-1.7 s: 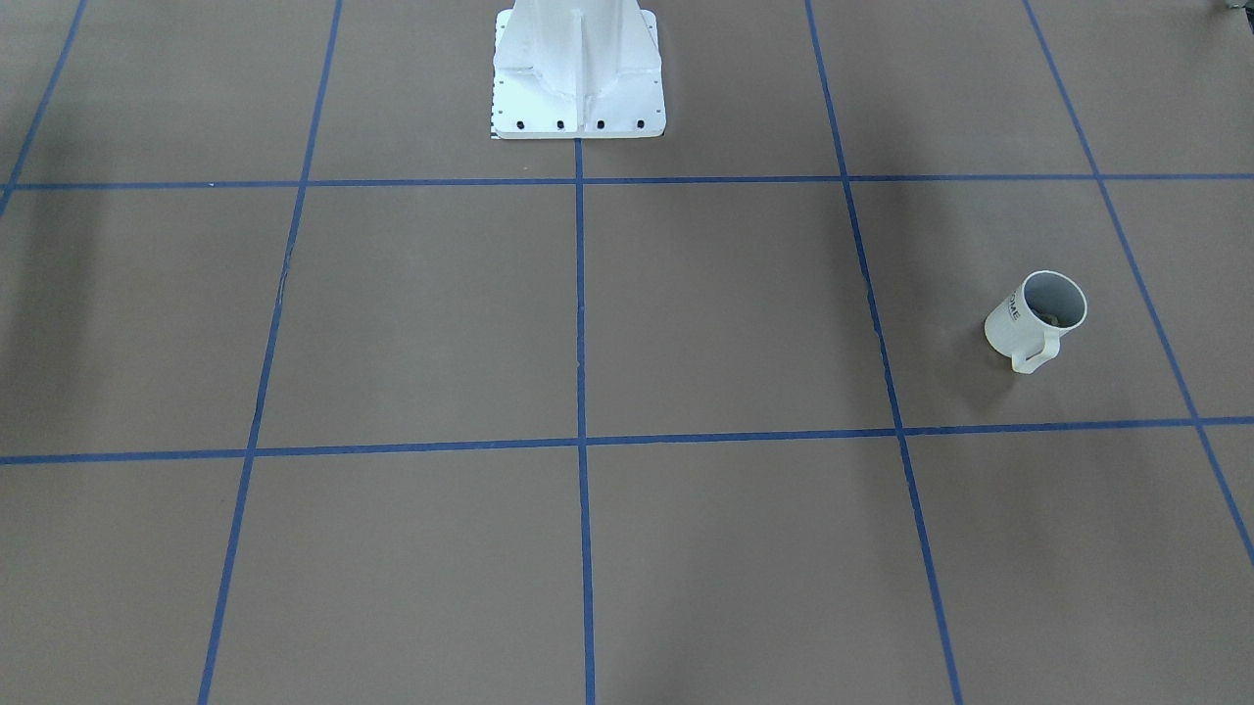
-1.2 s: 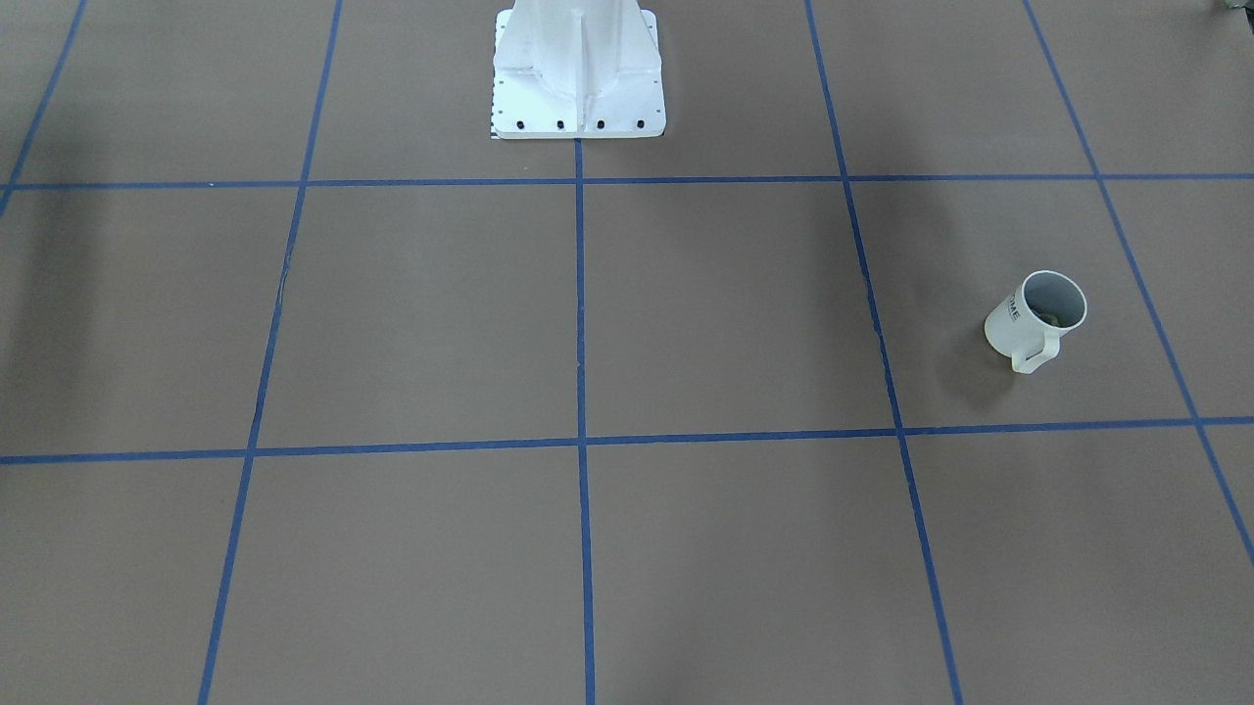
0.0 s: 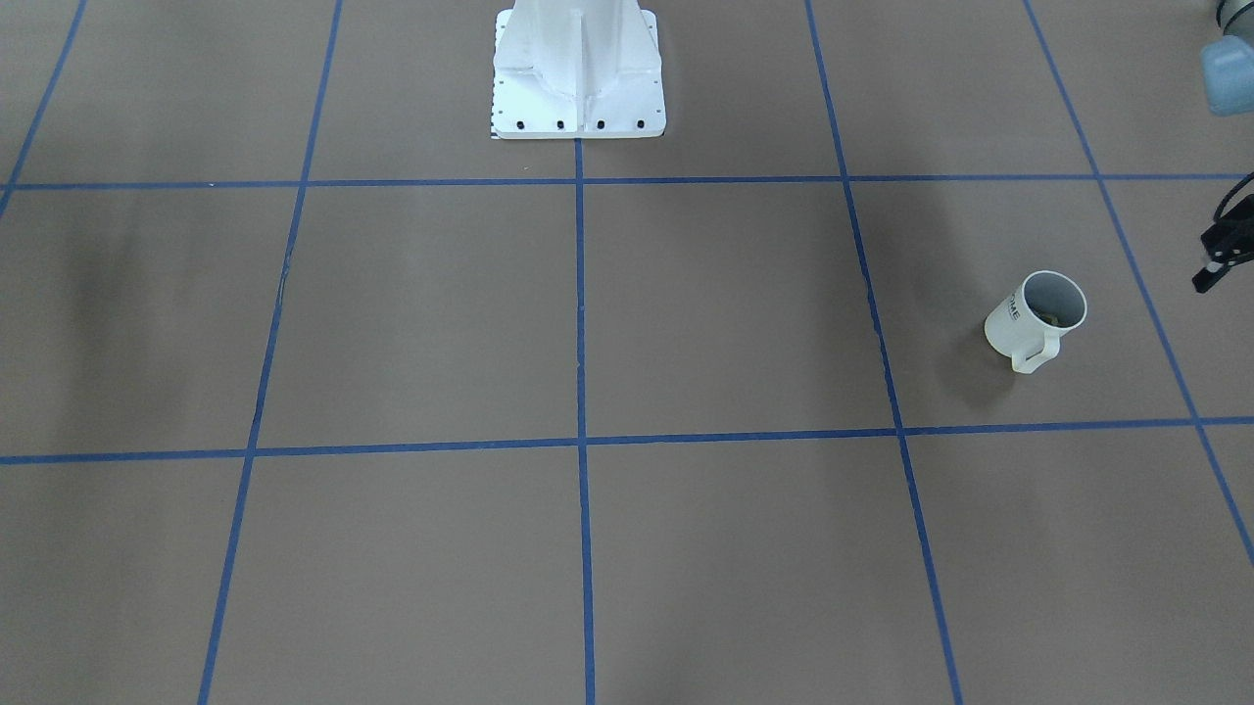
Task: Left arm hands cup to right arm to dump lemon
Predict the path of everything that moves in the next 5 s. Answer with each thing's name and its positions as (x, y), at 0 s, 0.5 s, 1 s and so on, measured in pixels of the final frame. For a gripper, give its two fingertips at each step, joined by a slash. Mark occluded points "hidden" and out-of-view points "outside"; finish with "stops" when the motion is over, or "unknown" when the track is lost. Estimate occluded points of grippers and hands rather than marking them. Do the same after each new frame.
white mug: (1035, 321) (1035, 321) (1035, 321) (1029, 320) (1023, 319) (948, 326) (870, 333) (782, 334) (677, 326) (648, 312) (626, 298)
lemon slice: (1046, 323) (1046, 323) (1046, 323) (1041, 322) (1035, 321) (960, 328) (883, 335) (796, 336) (691, 328) (663, 315) (641, 302)
robot's left gripper: outside/(1200, 289) (1151, 317)/(1082, 306) (1124, 314)/(1058, 305) (1082, 316)/(1062, 313) (1066, 310)/(1064, 310) (1058, 305)/(1056, 305) (984, 328)/(981, 327) (818, 321)/(815, 321) (734, 312)/(730, 311) (707, 299)/(704, 299) (684, 284)/(680, 283)
robot's right gripper: outside outside outside outside (0, 322)/outside (53, 350)/outside (231, 400)/(118, 466) (429, 381)/(333, 435) (547, 321)/(462, 361) (606, 264)/(531, 301) (614, 253)/(541, 289)

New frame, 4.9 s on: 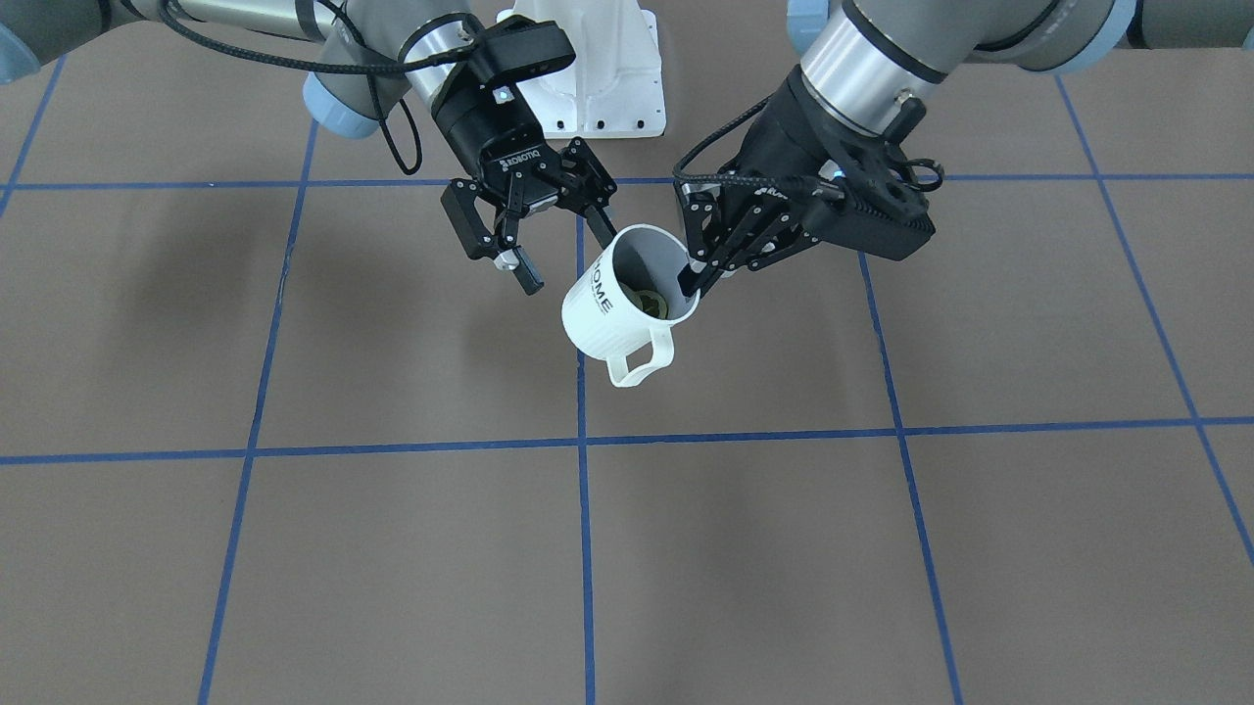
white mug: (629, 302) (612, 284) (595, 266) (582, 257) (571, 252) (545, 258) (494, 283) (443, 308) (322, 310) (158, 274) (74, 257)
lemon slice: (645, 305) (627, 287) (609, 268) (596, 259) (586, 255) (559, 262) (504, 285) (450, 309) (330, 308) (163, 272) (78, 255)
robot's left gripper: (690, 288)/(686, 287) (666, 270)/(663, 269) (650, 252)/(647, 251) (636, 236)/(633, 236) (627, 230)/(624, 229) (647, 232)/(609, 220) (753, 242)/(666, 210) (925, 309)/(838, 280) (1101, 350)/(1014, 316) (1239, 357)/(1149, 320) outside/(1168, 314)
robot's right gripper: (614, 253)/(541, 289) (613, 253)/(540, 289) (611, 254)/(538, 290) (611, 255)/(538, 290) (609, 255)/(537, 289) (593, 266)/(524, 299) (579, 274)/(502, 311) (521, 308)/(435, 347) (393, 319)/(299, 356) (233, 284)/(142, 318) (52, 248)/outside

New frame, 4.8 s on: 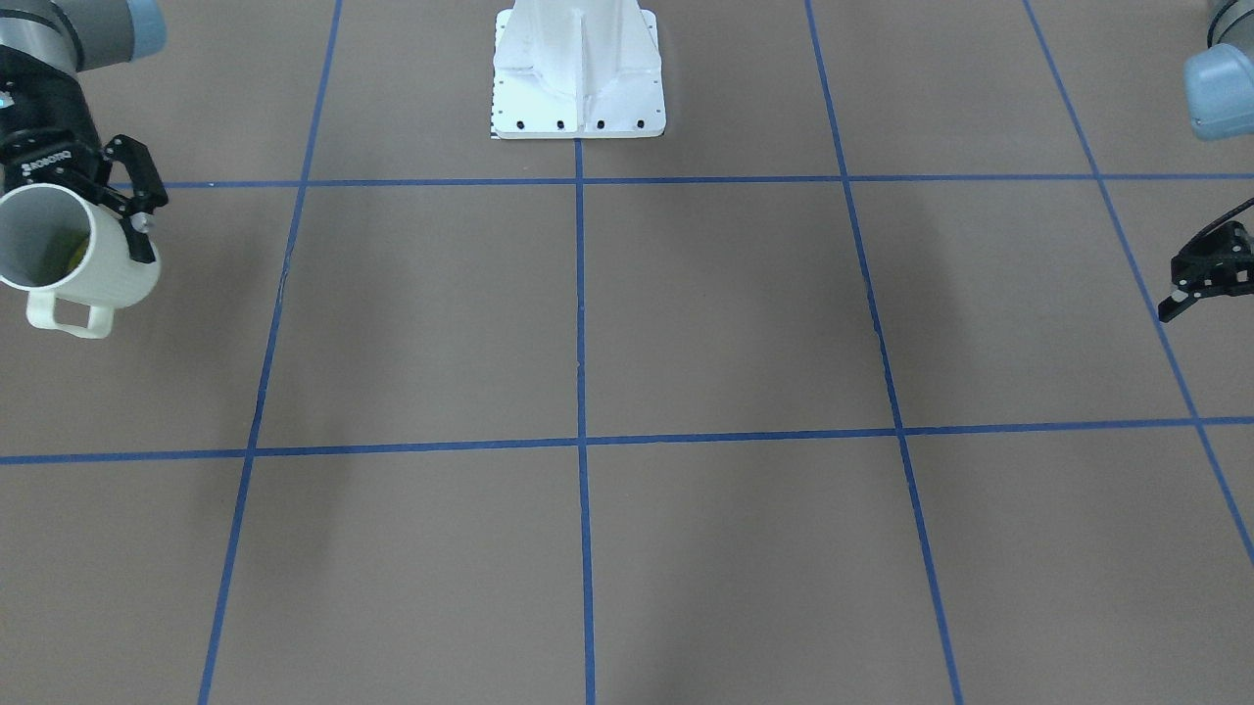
robot's right gripper: (134, 263)/(47, 295) outside outside outside outside outside outside outside outside outside outside

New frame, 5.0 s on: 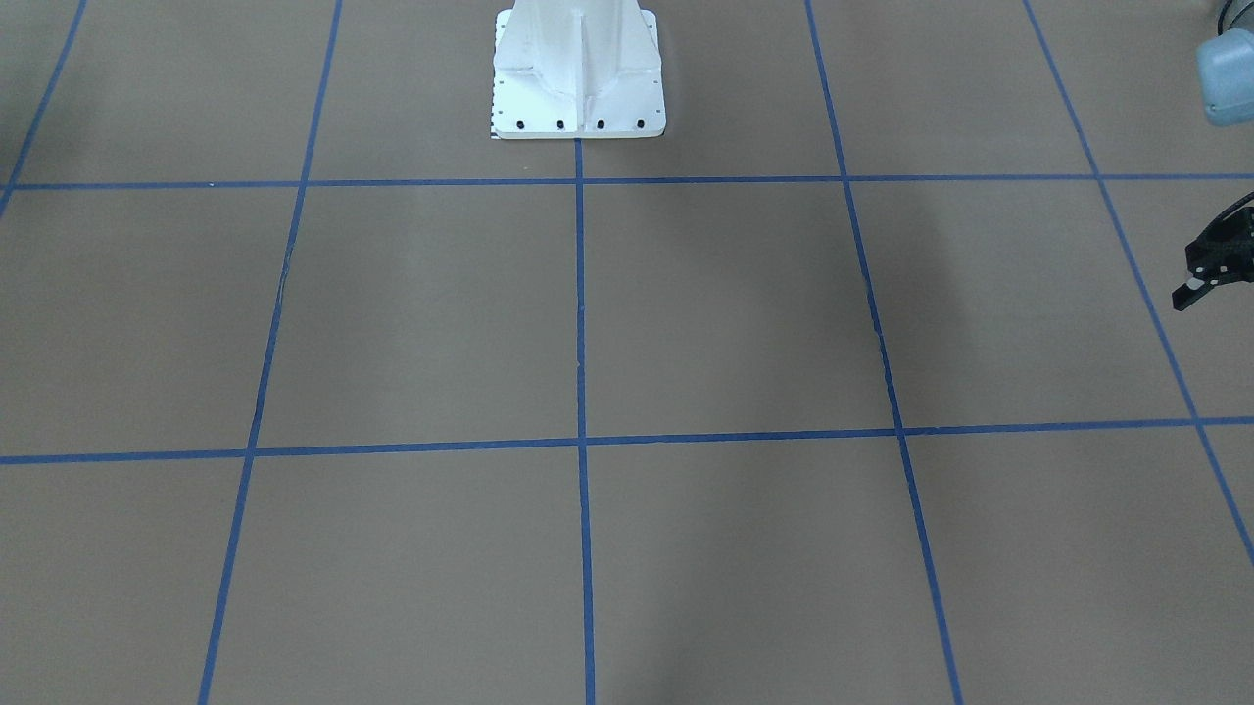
white mug: hidden hidden hidden hidden hidden hidden hidden hidden (337, 356) (451, 316) (504, 288)
robot's left gripper: outside/(1178, 305) outside/(1178, 304) outside/(1179, 304) outside/(1176, 302) (1231, 309)/(1143, 287) (1099, 300)/(1016, 284) (917, 273)/(835, 263) (785, 251)/(703, 250) (711, 241)/(629, 247) (687, 238)/(605, 245) (665, 235)/(583, 239)
robot's right gripper: outside outside outside outside outside outside outside (189, 394)/(81, 432) (407, 372)/(311, 398) (498, 341)/(410, 347) (539, 314)/(456, 317)

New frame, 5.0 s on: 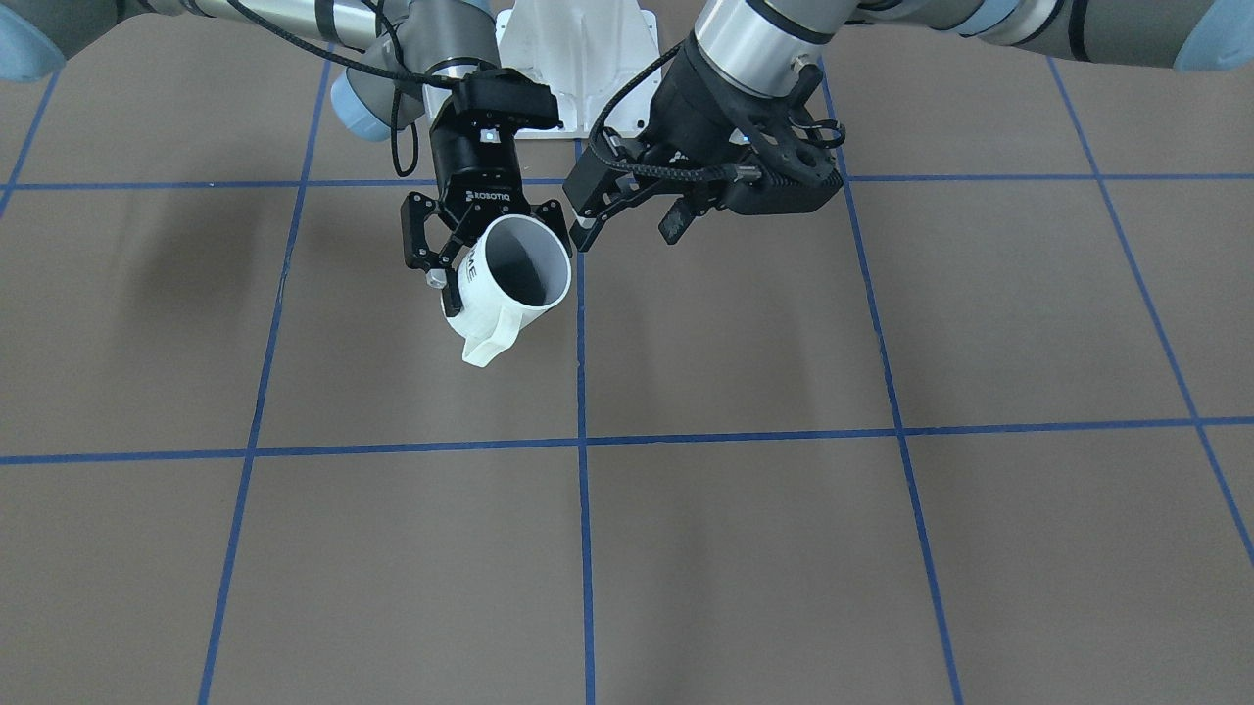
white mug: (507, 286) (516, 280) (518, 277) (521, 275) (522, 274) (524, 274) (525, 275) (526, 279) (527, 284) (557, 325) (625, 356)
robot's left gripper: (662, 237)/(581, 241) (617, 258)/(568, 258) (595, 255)/(567, 254) (589, 252)/(562, 251) (588, 252)/(563, 252) (578, 254)/(575, 254) (579, 256)/(577, 256) (578, 255)/(575, 255) (581, 261)/(578, 261) (611, 304)/(609, 304) (669, 354)/(667, 354)
robot's right gripper: (541, 313)/(458, 316) (552, 304)/(469, 308) (553, 302)/(469, 306) (555, 299)/(472, 303) (558, 296)/(475, 300) (558, 295)/(475, 300) (557, 289)/(467, 294) (565, 264)/(478, 265) (570, 216)/(484, 216) (561, 186)/(471, 189) (552, 196)/(455, 204)

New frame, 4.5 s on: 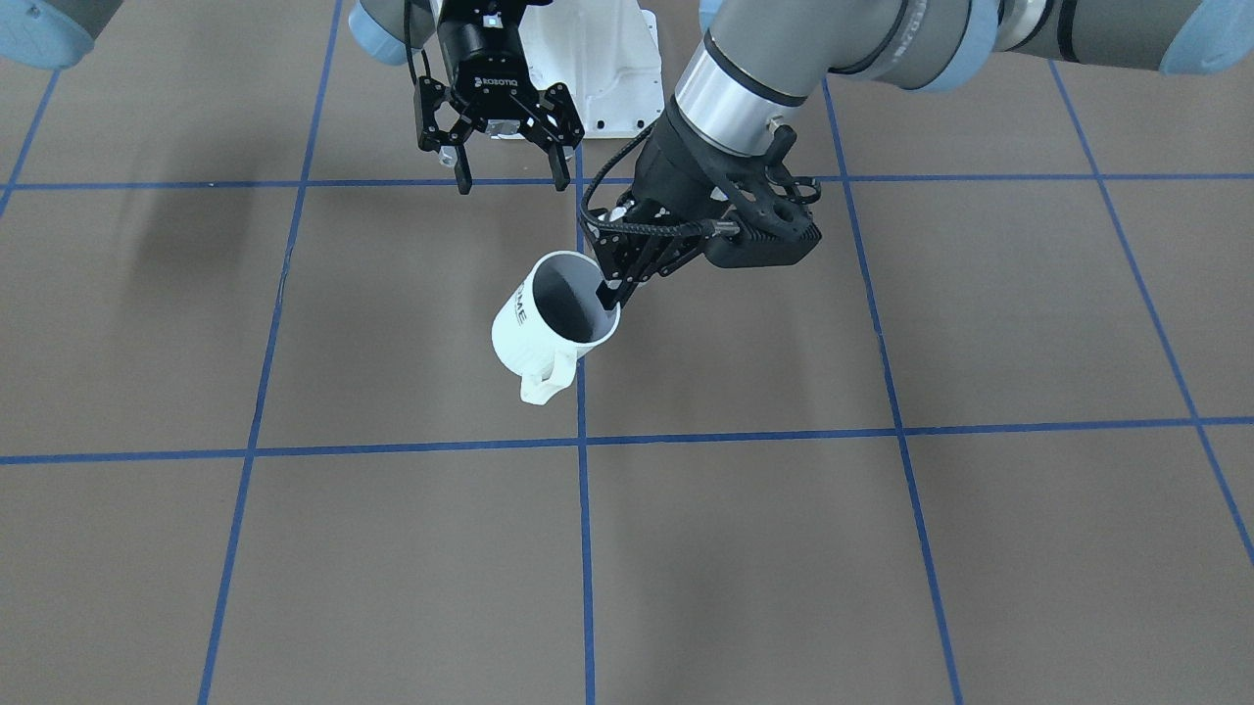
white mug: (553, 323) (620, 354) (688, 384) (788, 379) (903, 358) (1007, 339) (1022, 342) (1037, 345) stops
robot's left gripper: (608, 300)/(606, 300) (665, 351)/(662, 352) (732, 372)/(730, 372) (827, 374)/(824, 374) (949, 352)/(947, 352) (1058, 331)/(1055, 331) (1080, 329)/(1079, 329) (1079, 341)/(1076, 340) (1130, 342)/(1069, 327) outside/(1220, 305) outside
robot's right gripper: (561, 189)/(471, 191) (554, 192)/(457, 200) (483, 301)/(375, 316) (359, 379)/(241, 407) (230, 393)/(110, 418) (114, 402)/outside outside outside outside outside outside

